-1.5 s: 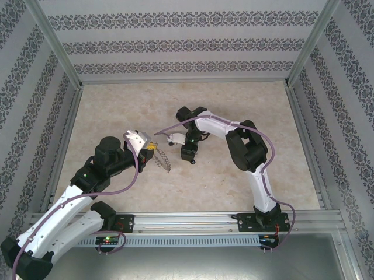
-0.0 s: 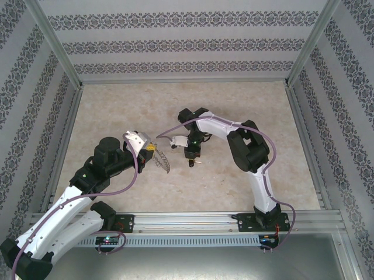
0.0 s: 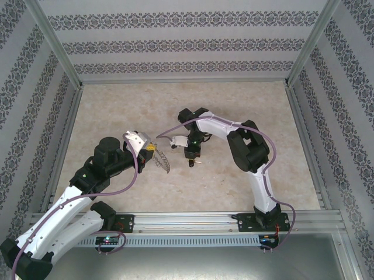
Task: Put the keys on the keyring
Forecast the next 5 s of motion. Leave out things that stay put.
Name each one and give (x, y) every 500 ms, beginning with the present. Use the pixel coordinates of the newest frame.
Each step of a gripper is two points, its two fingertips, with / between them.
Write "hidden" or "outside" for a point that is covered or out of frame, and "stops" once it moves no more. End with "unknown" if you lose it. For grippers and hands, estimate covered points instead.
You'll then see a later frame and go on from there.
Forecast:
metal plate with keyrings: (161, 158) (160, 158) (160, 158) (160, 158) (160, 158) (160, 158) (160, 158) (163, 157) (166, 155) (170, 153) (171, 154)
key with black tag: (193, 163) (194, 163) (194, 164) (194, 164) (194, 165) (194, 167) (195, 168) (189, 158) (179, 144) (175, 145) (174, 144)
robot's left gripper: (155, 147)/(155, 148) (155, 147)/(155, 148) (154, 147)/(154, 147) (154, 147)/(154, 147) (154, 147)/(154, 147) (154, 147)/(154, 147) (154, 147)/(154, 147) (154, 146)/(154, 146) (161, 145)/(161, 145) (167, 142)/(167, 142) (168, 143)/(168, 143)
robot's right gripper: (190, 158)/(190, 158) (191, 160)/(192, 157) (188, 159)/(190, 154) (190, 160)/(192, 156) (192, 162)/(193, 159) (194, 165)/(195, 162) (195, 164)/(195, 164) (192, 154)/(192, 154) (179, 138)/(179, 138) (173, 143)/(173, 143) (173, 142)/(173, 142)

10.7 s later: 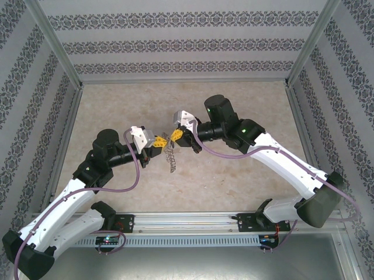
metal plate with keyrings: (169, 153) (169, 153) (169, 154) (169, 154) (169, 154) (171, 157) (175, 161) stops
key with black tag: (172, 143) (172, 143) (172, 144) (172, 144) (172, 145) (177, 150) (182, 156) (180, 154) stops
robot's left gripper: (167, 142)/(167, 143) (167, 143)/(167, 143) (167, 143)/(167, 143) (167, 143)/(167, 143) (167, 143)/(167, 143) (168, 145)/(168, 145) (173, 150)/(173, 151) stops
robot's right gripper: (172, 139)/(172, 139) (172, 138)/(172, 138) (172, 140)/(172, 140) (172, 140)/(172, 140) (172, 141)/(172, 141) (172, 142)/(172, 142) (186, 156)/(186, 156) (180, 151)/(180, 151) (178, 149)/(178, 149) (180, 151)/(180, 151) (179, 152)/(179, 152)

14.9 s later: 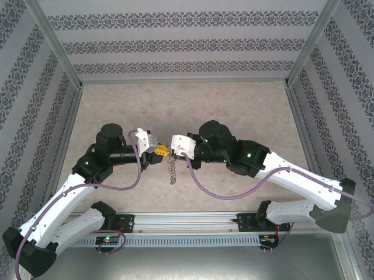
robot's right gripper: (172, 152)/(172, 152) (172, 153)/(172, 153) (171, 154)/(171, 154) (172, 155)/(172, 155) (174, 157)/(174, 157) (178, 156)/(178, 154) (184, 151)/(186, 145) (176, 155)/(176, 149) (173, 152)/(173, 150) stops

